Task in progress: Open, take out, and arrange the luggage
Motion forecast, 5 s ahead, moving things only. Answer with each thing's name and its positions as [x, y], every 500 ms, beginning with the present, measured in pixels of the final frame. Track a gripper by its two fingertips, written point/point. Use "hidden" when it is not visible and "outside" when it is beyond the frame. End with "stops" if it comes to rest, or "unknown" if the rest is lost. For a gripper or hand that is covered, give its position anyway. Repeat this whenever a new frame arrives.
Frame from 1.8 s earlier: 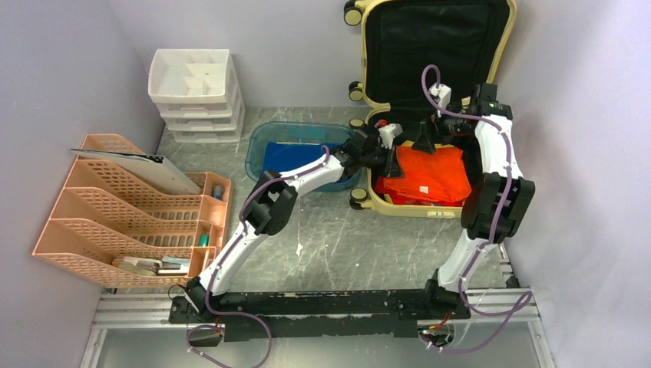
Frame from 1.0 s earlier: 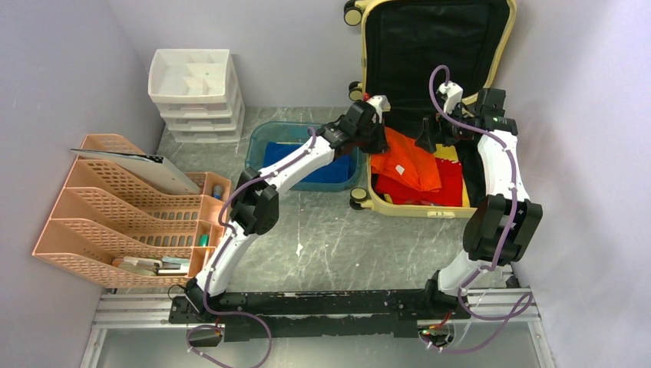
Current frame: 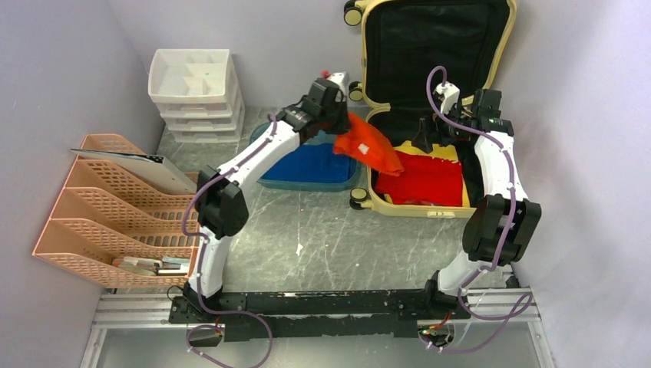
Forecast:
orange folded shirt: [368, 145] [340, 156] [319, 161] [312, 162] stops
robot's left gripper: [350, 127]/[351, 127] [312, 161]/[312, 160] [292, 159]/[293, 159] [286, 159]/[287, 159] [274, 159]/[294, 160] [269, 140]/[292, 142] [274, 142]/[289, 141] [285, 151]/[291, 150] [293, 152]/[293, 152] [286, 136]/[290, 136] [267, 138]/[291, 140]

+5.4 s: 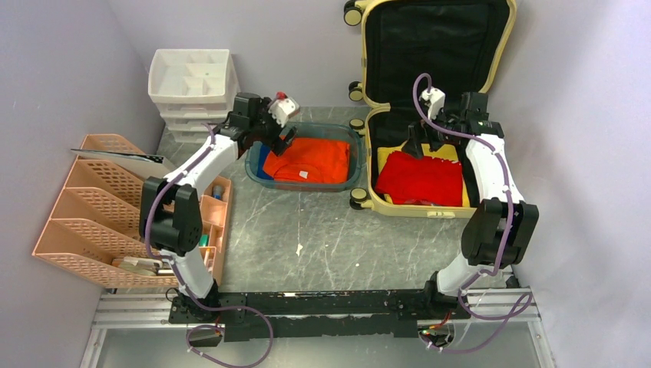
robot's left gripper: [274, 124]/[291, 144] [272, 140]/[270, 165] [277, 161]/[271, 174] [280, 164]/[273, 175] [279, 170]/[278, 170] [286, 163]/[286, 163] [285, 177]/[283, 179] [287, 152]/[281, 174] [274, 137]/[287, 153] [275, 142]/[291, 150] [275, 151]/[292, 158]
robot's right gripper: [401, 149]/[420, 134] [371, 160]/[385, 139] [374, 162]/[388, 141] [375, 163]/[389, 141] [376, 163]/[390, 142] [376, 163]/[390, 142] [376, 163]/[390, 142] [376, 163]/[390, 142] [350, 163]/[353, 145] [335, 180]/[333, 168] [334, 187]/[331, 177]

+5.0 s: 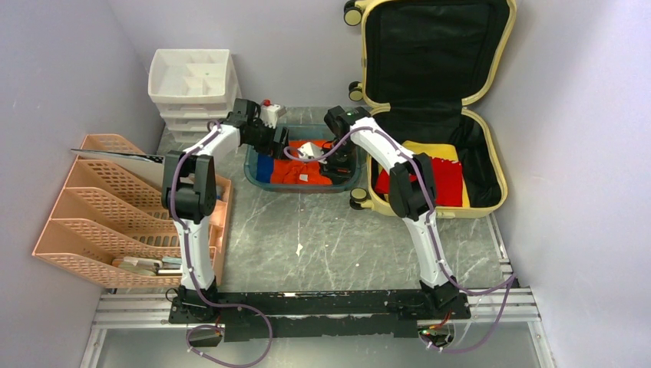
robot's left gripper: [275, 151]/[292, 158] [275, 149]/[292, 155] [274, 148]/[291, 155] [270, 146]/[289, 152] [269, 145]/[289, 153] [267, 148]/[287, 162] [269, 104]/[293, 118] [289, 110]/[311, 126] [293, 116]/[315, 133] [296, 118]/[318, 135] [297, 120]/[319, 137]
robot's right gripper: [335, 187]/[332, 177] [338, 188]/[336, 183] [339, 184]/[339, 184] [345, 177]/[345, 177] [349, 180]/[347, 173] [342, 164]/[341, 141] [387, 139]/[402, 119] [388, 145]/[407, 136] [381, 159]/[395, 153] [384, 160]/[397, 155] [389, 157]/[402, 152]

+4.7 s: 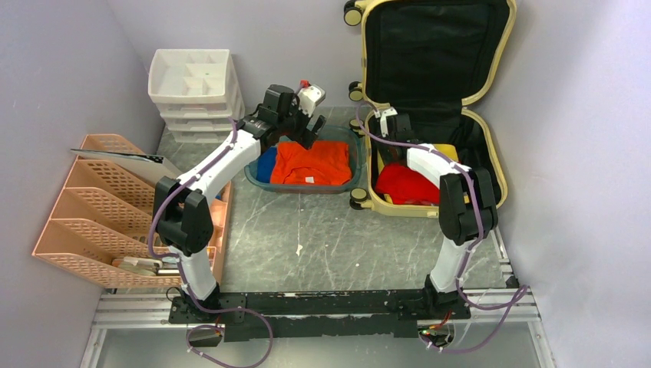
red folded shirt: [420, 181] [420, 181] [420, 180] [423, 178] [425, 179] [425, 179] [425, 179] [422, 175] [413, 166] [383, 153] [351, 153]
robot's left gripper: [297, 120]/[318, 137] [299, 121]/[320, 138] [308, 125]/[328, 143] [362, 144]/[377, 161] [385, 158]/[399, 173] [395, 162]/[408, 179] [395, 176]/[402, 185] [402, 175]/[402, 176] [398, 152]/[398, 152] [375, 134]/[375, 134] [321, 137]/[322, 137]
robot's right gripper: [388, 157]/[402, 152] [388, 161]/[399, 156] [395, 158]/[395, 158] [408, 150]/[408, 149] [411, 153]/[412, 153] [416, 153]/[416, 153] [415, 154]/[416, 153] [409, 151]/[433, 145] [421, 142]/[446, 137] [425, 141]/[451, 138] [427, 139]/[453, 136]

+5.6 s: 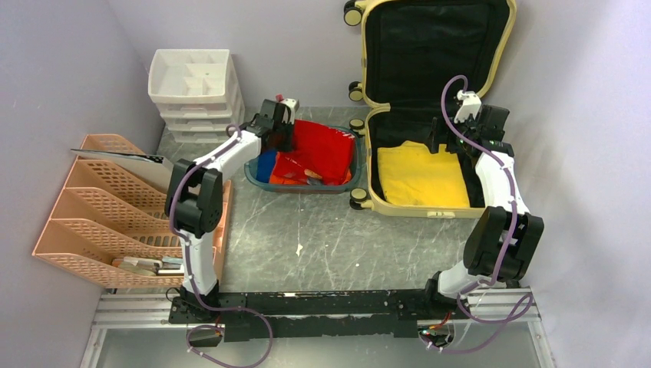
robot's left gripper: [291, 147]/[292, 147] [286, 148]/[289, 149] [268, 139]/[294, 145] [256, 142]/[279, 150] [259, 153]/[276, 156] [264, 158]/[277, 160] [268, 161]/[276, 162] [270, 164]/[271, 164] stops
robot's right gripper: [426, 141]/[452, 138] [426, 142]/[452, 139] [389, 142]/[412, 127] [329, 150]/[337, 130] [325, 171]/[328, 153] [324, 178]/[326, 165] [328, 175]/[328, 175] [329, 174]/[329, 174] [326, 181]/[327, 167] [327, 181]/[327, 173] [328, 181]/[328, 179]

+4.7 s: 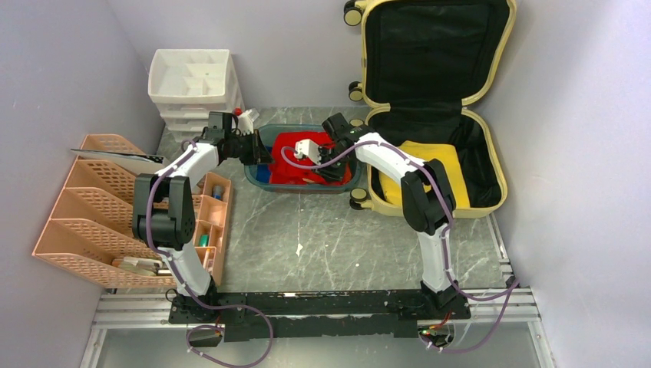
robot's left gripper: [274, 161]/[275, 161] [276, 160]/[276, 160] [276, 159]/[276, 159] [276, 161]/[276, 161] [277, 159]/[277, 159] [265, 177]/[273, 171] [258, 141]/[265, 137] [288, 150]/[288, 150] [285, 155]/[288, 154] [277, 158]/[280, 157] [275, 144]/[285, 143]
robot's right gripper: [327, 182]/[328, 174] [329, 180]/[329, 180] [337, 163]/[337, 163] [339, 169]/[339, 163] [333, 182]/[332, 166] [308, 153]/[314, 137] [298, 153]/[301, 150] [290, 152]/[291, 152] [295, 159]/[296, 158] [338, 104]/[349, 96] [379, 141]/[396, 130]

